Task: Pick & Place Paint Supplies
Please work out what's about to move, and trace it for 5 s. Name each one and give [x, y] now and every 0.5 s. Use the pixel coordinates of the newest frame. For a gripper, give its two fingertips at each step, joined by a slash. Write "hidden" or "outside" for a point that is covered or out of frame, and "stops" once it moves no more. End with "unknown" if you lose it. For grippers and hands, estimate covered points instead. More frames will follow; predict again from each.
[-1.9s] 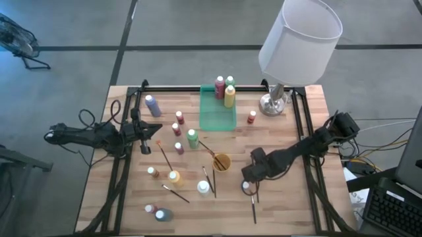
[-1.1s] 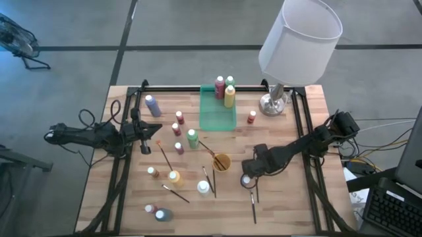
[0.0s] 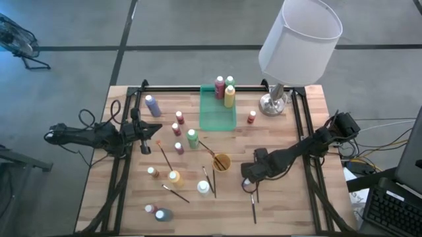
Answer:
thin black paintbrush: [257, 188] [257, 188] [262, 186] [272, 180] [272, 171] [262, 159] [250, 146] [236, 137] [226, 143] [223, 151] [221, 154]
robot's right gripper: [253, 172]/[258, 172] [257, 171]/[259, 171] [262, 169]/[262, 169] [271, 162]/[271, 162] [269, 153]/[269, 153] [256, 141]/[256, 141] [244, 127]/[244, 127] [231, 124]/[231, 124] [222, 134]/[222, 134] [220, 143]/[220, 143] [216, 146]/[216, 146]

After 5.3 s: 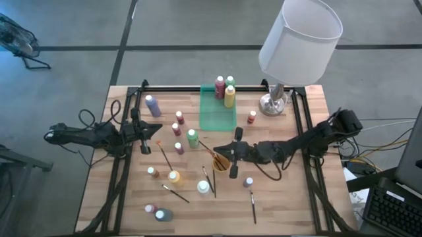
robot's right gripper: [214, 149]/[214, 149] [214, 149]/[214, 149] [218, 151]/[218, 151] [219, 152]/[219, 152] [218, 155]/[218, 155] [219, 155]/[219, 155] [217, 157]/[218, 154] [215, 157]/[218, 149] [206, 155]/[210, 146] [226, 161]/[229, 154] [258, 185]/[260, 181]

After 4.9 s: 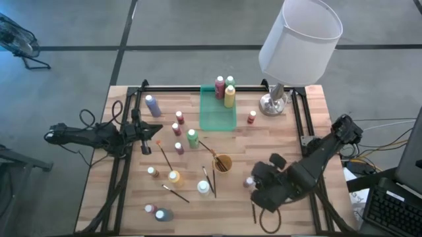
robot's right gripper: [256, 181]/[258, 176] [261, 199]/[265, 194] [253, 194]/[258, 186] [253, 192]/[259, 184] [249, 186]/[256, 178] [247, 191]/[253, 182] [240, 178]/[246, 167] [249, 145]/[253, 136] [264, 141]/[266, 131] [274, 139]/[275, 130] [277, 128]/[280, 121]

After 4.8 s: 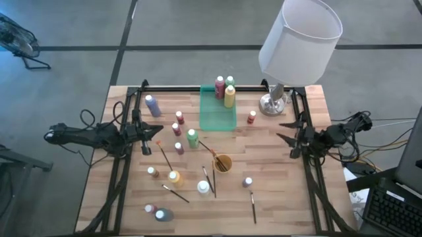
robot's left gripper: [165, 128]/[166, 128] [165, 127]/[166, 128] [165, 127]/[165, 128] [150, 102]/[156, 108] [149, 90]/[157, 96] [144, 90]/[153, 93] [148, 91]/[156, 94] [146, 92]/[154, 95] [142, 94]/[150, 97] [144, 97]/[152, 99] [145, 97]/[154, 98]

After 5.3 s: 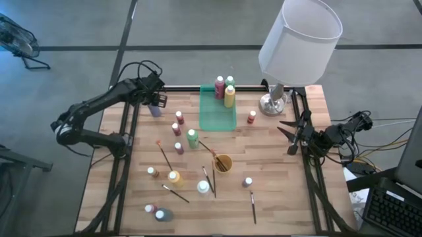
large blue paint bottle: [153, 106] [152, 106] [154, 107] [164, 101] [178, 95] [192, 94] [202, 93] [205, 91] [208, 89] stops
robot's left gripper: [146, 97]/[153, 98] [147, 97]/[152, 98] [148, 99]/[153, 100] [157, 92]/[162, 93] [168, 81]/[172, 82] [184, 81]/[187, 84] [193, 83]/[196, 86] [199, 78]/[202, 81] [202, 78]/[205, 81] stops

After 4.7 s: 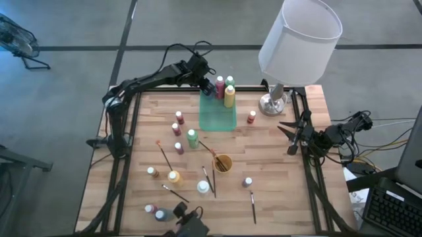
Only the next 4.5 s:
robot's left gripper: [204, 79]/[207, 82] [205, 78]/[209, 81] [206, 76]/[212, 80] [204, 70]/[210, 75] [201, 75]/[206, 81] [195, 88]/[200, 95] [196, 114]/[199, 123] [195, 139]/[196, 148] [194, 158]/[194, 167] [197, 176]/[195, 185]

